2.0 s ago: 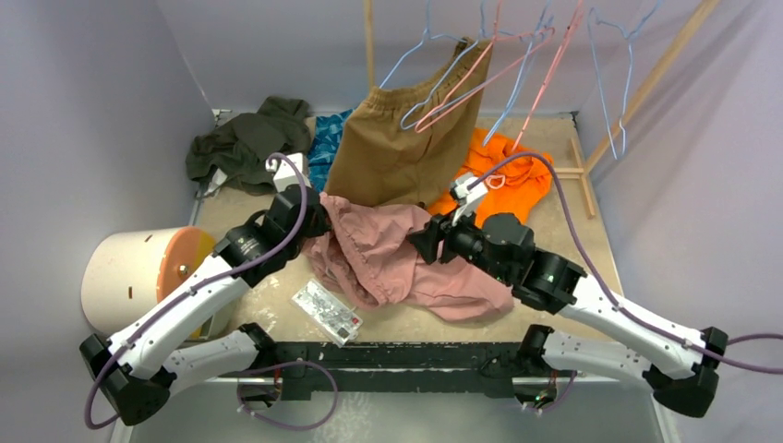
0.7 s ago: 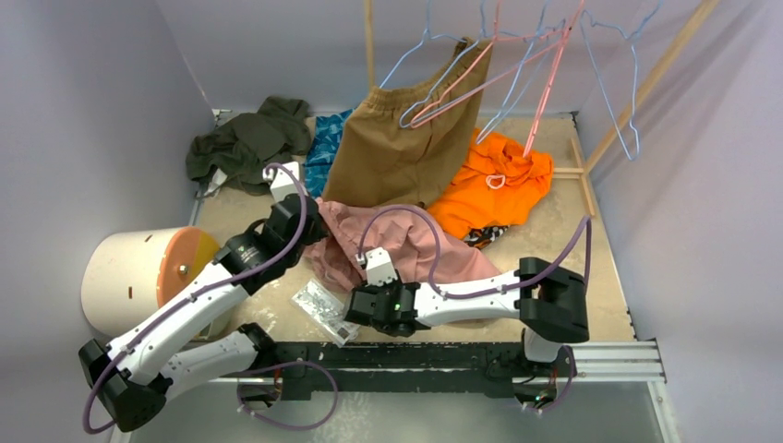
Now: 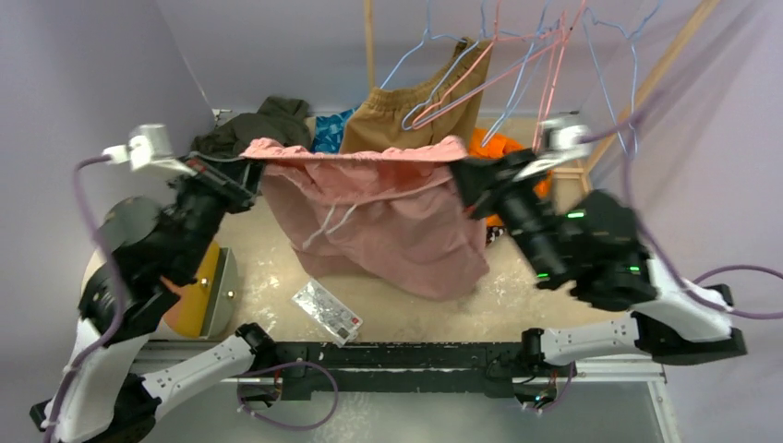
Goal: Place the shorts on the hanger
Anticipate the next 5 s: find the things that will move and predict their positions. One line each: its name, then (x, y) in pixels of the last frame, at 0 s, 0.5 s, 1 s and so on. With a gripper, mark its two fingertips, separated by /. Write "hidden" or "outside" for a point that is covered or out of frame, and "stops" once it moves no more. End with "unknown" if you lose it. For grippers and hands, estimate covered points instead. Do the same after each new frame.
pink shorts: (377, 212) (369, 209) (370, 203) (356, 212) (362, 217) (386, 268) (390, 260) (392, 262) (394, 271) stops
robot's left gripper: (263, 153)/(264, 153) (273, 157)/(275, 156) (258, 151)/(259, 151) (248, 135)/(249, 135) (252, 146)/(253, 146) (321, 188)/(323, 189) (304, 169)/(306, 169) (327, 225)/(328, 225) (336, 249)/(337, 249) (321, 255)/(340, 252) (301, 229)/(332, 225)
robot's right gripper: (443, 154)/(443, 154) (419, 161)/(419, 161) (469, 130)/(469, 130) (472, 134)/(472, 134) (469, 135)/(469, 135) (421, 182)/(421, 182) (476, 165)/(476, 165) (441, 222)/(441, 222) (441, 249)/(441, 249) (425, 250)/(445, 248) (423, 214)/(446, 205)

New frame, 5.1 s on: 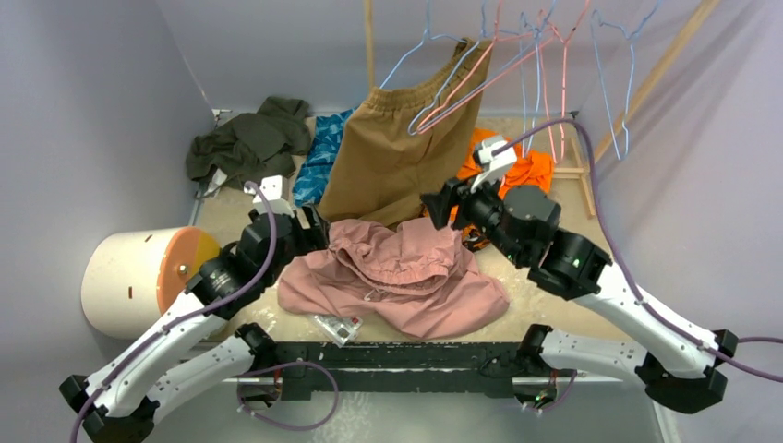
pink wire hanger: (487, 67) (487, 67) (487, 67) (488, 68) (489, 69) (491, 69) (491, 68) (490, 67) (492, 67) (497, 69) (507, 69)
robot's right gripper: (423, 191)/(447, 181) (420, 68)/(445, 69) (443, 57)/(467, 62) (440, 61)/(465, 67) (447, 71)/(467, 76) (475, 73)/(493, 78) (483, 56)/(506, 61) (450, 53)/(474, 57) (472, 52)/(498, 60) (467, 61)/(491, 68) (491, 73)/(500, 76)

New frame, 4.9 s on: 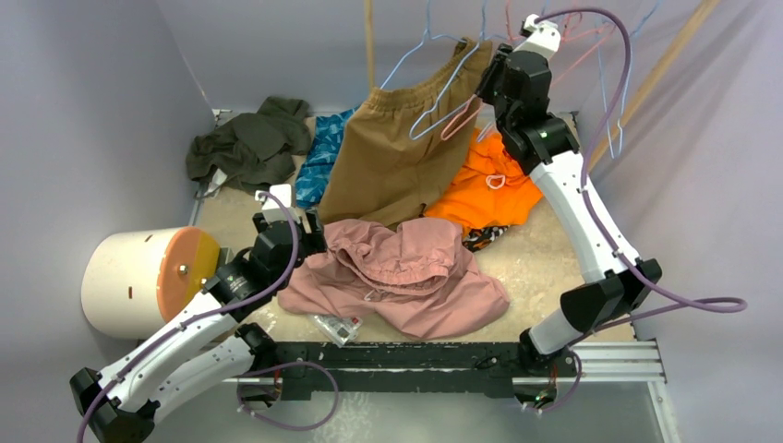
blue wire hanger: (475, 67) (476, 66) (484, 69) (482, 69) (478, 70) (477, 70) (477, 69) (478, 69) (482, 69) (490, 69) (498, 71)
pink wire hanger: (504, 69) (523, 71) (566, 70) (575, 70) (584, 71) (590, 70) (589, 69) (582, 66) stops
blue wire hanger: (533, 70) (537, 71) (577, 71) (583, 71) (590, 71) (594, 71) (595, 71) (591, 70) stops
pink wire hanger: (549, 67) (554, 71) (586, 71) (591, 71) (595, 71) (601, 71) (600, 71) stops
pink wire hanger: (562, 67) (565, 71) (592, 71) (596, 71) (599, 71) (605, 71) (604, 71) stops
robot's right gripper: (487, 70)/(498, 74) (524, 73)/(527, 75) (559, 72)/(561, 73) (579, 72)/(586, 77) (577, 65)/(603, 80) (496, 84)/(522, 87) (452, 77)/(476, 84) (452, 58)/(473, 66) (468, 65)/(476, 67) (496, 58)/(496, 58) (499, 61)/(499, 61)

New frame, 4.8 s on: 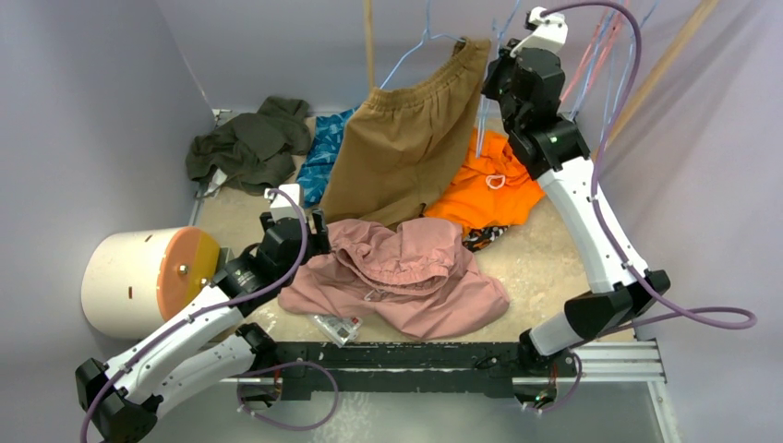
blue wire hanger: (494, 71) (504, 71) (503, 144) (478, 190) (453, 237) (438, 260) (430, 264) (425, 262) (425, 263) (429, 261) (440, 260)
robot's left gripper: (294, 230)/(324, 228) (294, 230)/(324, 228) (283, 225)/(312, 222) (263, 181)/(296, 181) (369, 183)/(387, 212) (407, 214)/(410, 246) (418, 244)/(417, 251) (415, 246)/(415, 247) (419, 252)/(419, 253) (424, 249)/(424, 250) (427, 244)/(427, 246)
robot's right gripper: (494, 63)/(494, 63) (508, 60)/(508, 60) (510, 137)/(510, 137) (490, 223)/(490, 223) (462, 250)/(462, 250) (454, 256)/(454, 256) (450, 256)/(450, 256) (444, 261)/(448, 242) (438, 251)/(440, 229) (431, 241)/(432, 231) (432, 238)/(432, 238)

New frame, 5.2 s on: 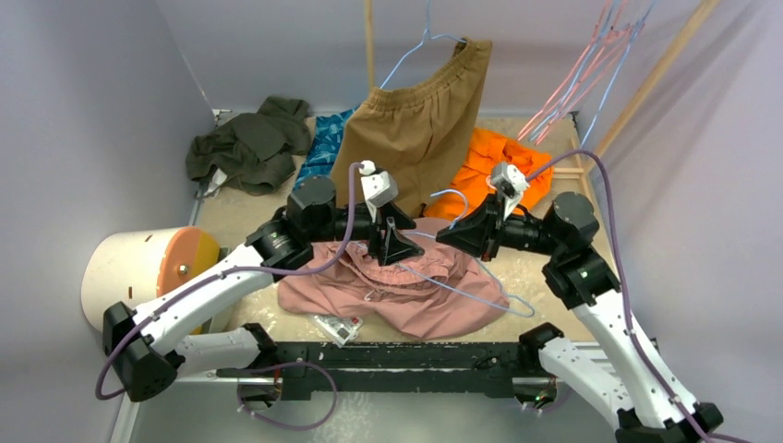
blue wire hanger: (448, 261) (453, 263) (457, 266) (462, 268) (456, 272) (454, 270) (440, 272) (427, 274) (416, 276) stops
robot's left gripper: (416, 225)/(423, 249) (321, 218)/(353, 227) (310, 239)/(329, 240) (321, 251)/(339, 253) (328, 252)/(341, 254) (335, 250)/(337, 250) (342, 243)/(344, 243) (338, 246)/(340, 246) (327, 251)/(328, 251) (330, 253)/(331, 253) (333, 255)/(334, 255)
robot's right gripper: (437, 235)/(437, 235) (453, 234)/(453, 234) (457, 238)/(457, 238) (457, 242)/(457, 242) (451, 247)/(451, 247) (447, 245)/(447, 245) (432, 250)/(432, 250) (401, 259)/(401, 259) (403, 256)/(403, 256) (401, 257)/(401, 257) (408, 250)/(408, 250)

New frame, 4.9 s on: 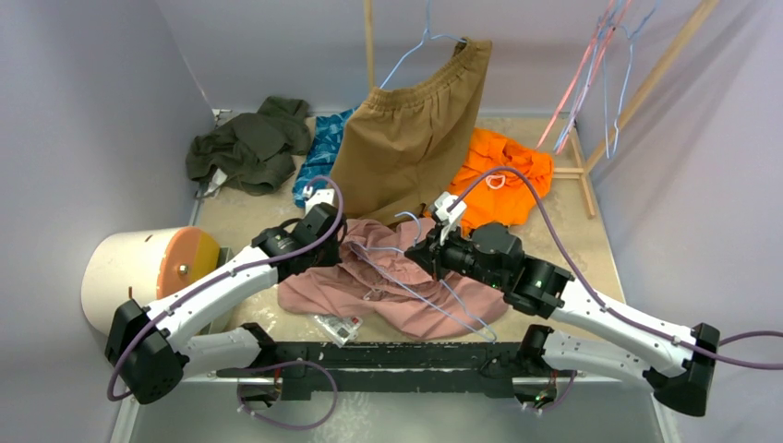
pink shorts: (395, 277) (394, 277) (392, 277) (388, 274) (383, 268) (380, 266) (380, 264) (383, 256) (380, 245) (374, 235) (379, 240)
blue wire hanger: (418, 275) (407, 277) (389, 277) (383, 267) (377, 252) (378, 247) (379, 244) (379, 235) (386, 230) (394, 227) (420, 238)
robot's left gripper: (332, 255)/(333, 255) (340, 252)/(341, 251) (344, 251)/(345, 251) (346, 247)/(348, 246) (344, 209)/(346, 209) (356, 208)/(357, 208) (362, 211)/(363, 211) (369, 206)/(373, 206) (352, 216)/(371, 218) (323, 207)/(347, 216) (297, 175)/(316, 204)
robot's right gripper: (406, 250)/(406, 250) (393, 257)/(393, 257) (371, 260)/(371, 260) (367, 243)/(367, 243) (363, 221)/(363, 221) (361, 221)/(361, 221) (376, 211)/(376, 211) (372, 199)/(372, 199) (382, 195)/(382, 195) (402, 192)/(402, 192) (439, 214)/(439, 214)

